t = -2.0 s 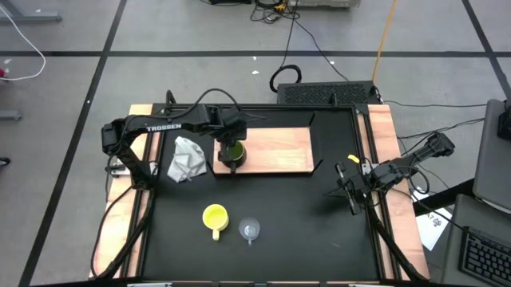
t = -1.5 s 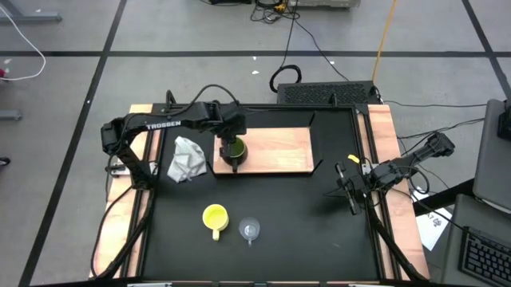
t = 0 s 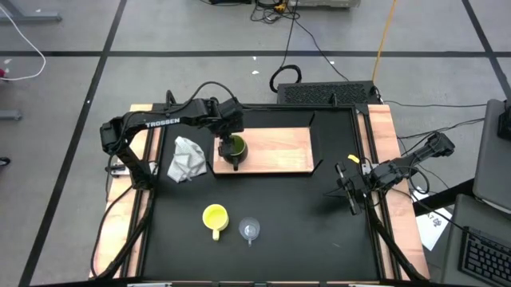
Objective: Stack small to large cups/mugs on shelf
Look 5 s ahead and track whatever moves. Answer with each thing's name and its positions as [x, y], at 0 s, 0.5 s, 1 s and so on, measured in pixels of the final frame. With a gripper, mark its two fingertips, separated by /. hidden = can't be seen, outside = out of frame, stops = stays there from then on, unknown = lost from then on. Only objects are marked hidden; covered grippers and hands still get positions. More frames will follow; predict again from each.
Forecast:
left gripper: [232, 146]/[230, 134] [230, 139]/[227, 128] [222, 136]/[219, 124] [207, 139]/[205, 129] [196, 133]/[194, 128] [192, 140]/[191, 137] [200, 151]/[199, 149] [203, 158]/[203, 156] [205, 168]/[205, 166] [204, 177]/[204, 175] [203, 184]/[203, 181]

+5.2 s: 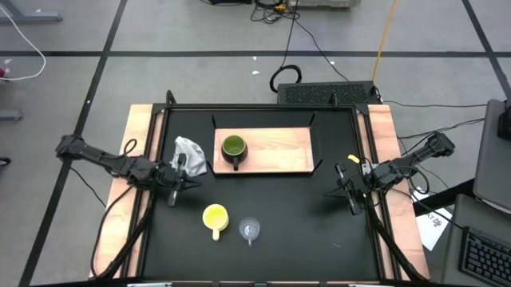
left gripper: [202, 186]/[202, 183] [201, 190]/[202, 188] [205, 196]/[206, 193] [209, 203]/[211, 198] [213, 209]/[215, 204] [217, 216]/[220, 209] [215, 216]/[218, 206] stops

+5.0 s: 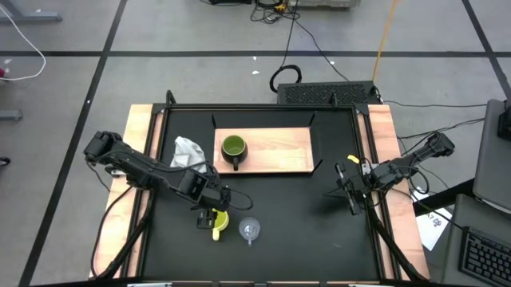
yellow mug: [216, 219] [216, 219] [216, 219] [214, 214] [212, 209] [212, 206] [214, 206] [215, 206] [216, 204] [216, 202] [217, 199]
left gripper: [214, 215]/[217, 204] [215, 216]/[218, 206] [215, 213]/[217, 209] [213, 207]/[214, 204] [210, 200]/[211, 197] [208, 196]/[209, 193] [207, 195]/[208, 192] [206, 194]/[207, 191] [206, 192]/[207, 189] [206, 190]/[207, 187] [206, 187]/[207, 185]

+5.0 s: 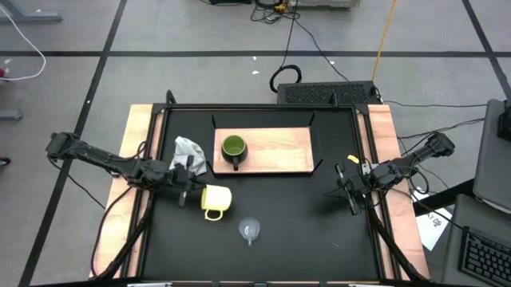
yellow mug: [216, 199] [234, 190] [254, 179] [261, 169] [267, 161] [265, 155] [262, 150] [261, 153] stops
left gripper: [206, 187]/[207, 185] [224, 177]/[225, 174] [248, 166]/[248, 163] [259, 157]/[259, 154] [266, 150]/[266, 147] [265, 145]/[265, 142] [262, 143]/[262, 139] [261, 146]/[261, 143] stops

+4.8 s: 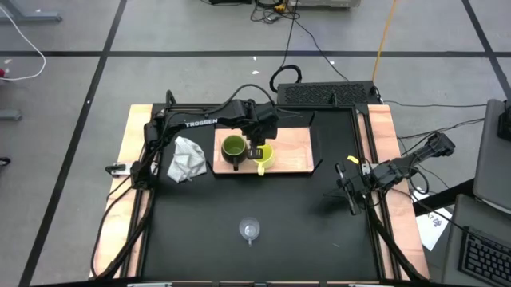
left gripper: [261, 149]/[260, 146] [261, 149]/[260, 146] [262, 151]/[262, 148] [263, 154]/[263, 150] [263, 156]/[263, 149] [264, 156]/[264, 144] [263, 155]/[263, 143] [265, 155]/[265, 143] [258, 148]/[257, 136] [242, 144]/[241, 133] [223, 140]/[221, 131]

